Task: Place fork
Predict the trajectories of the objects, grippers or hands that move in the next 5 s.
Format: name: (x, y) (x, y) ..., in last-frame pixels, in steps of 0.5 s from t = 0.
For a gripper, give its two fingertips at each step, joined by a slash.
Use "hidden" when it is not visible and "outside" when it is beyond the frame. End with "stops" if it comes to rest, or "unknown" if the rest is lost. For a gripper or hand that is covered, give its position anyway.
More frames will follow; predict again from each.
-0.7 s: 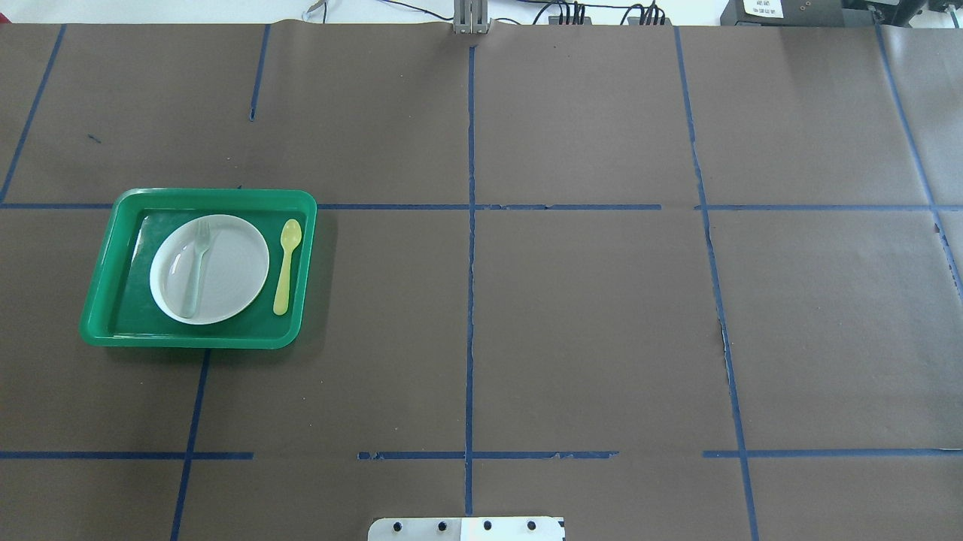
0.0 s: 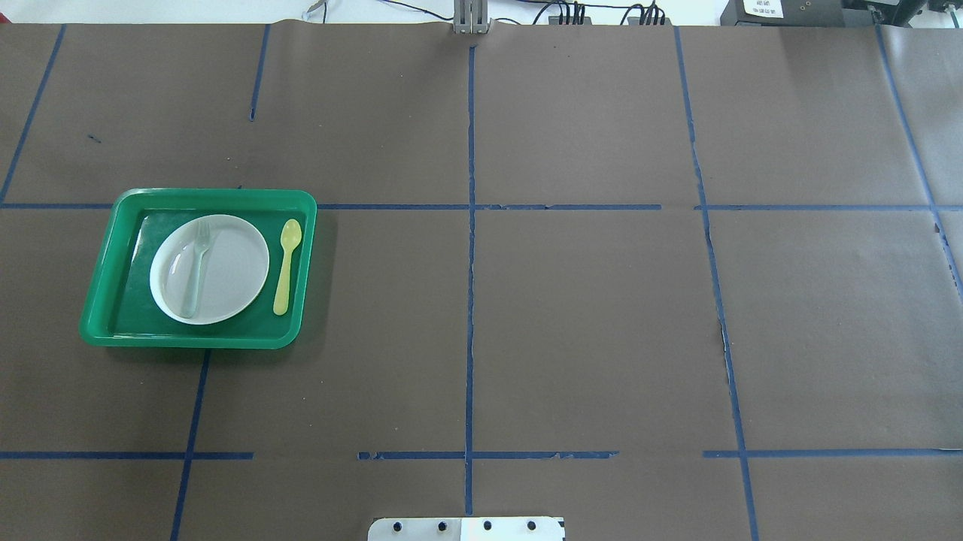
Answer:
robot's left gripper: outside outside (47, 234)/(103, 240) (141, 262)/(195, 263) (165, 275)/(196, 275) (174, 282)/(205, 283) (179, 283)/(208, 285) (177, 287)/(205, 288) (178, 289)/(203, 289) stops

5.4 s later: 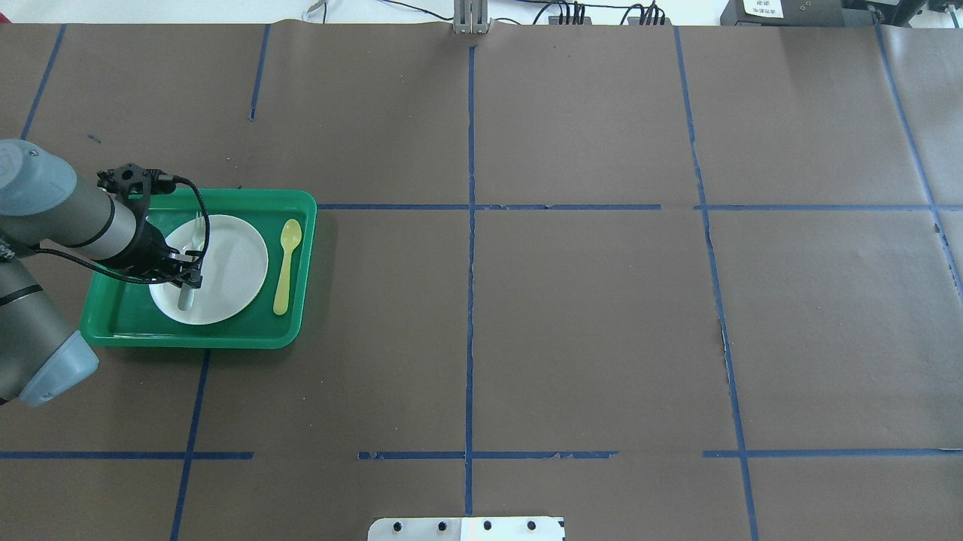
pale green plastic fork: (193, 261) (139, 217) (104, 219) (112, 238) (133, 261) (138, 267) stops
robot's left gripper: (184, 284)/(197, 284) (133, 238)/(147, 238) (93, 245)/(107, 246) (106, 263)/(119, 263) (123, 286)/(136, 286) (119, 288)/(136, 288) (90, 274)/(146, 276) outside/(44, 215) outside outside outside

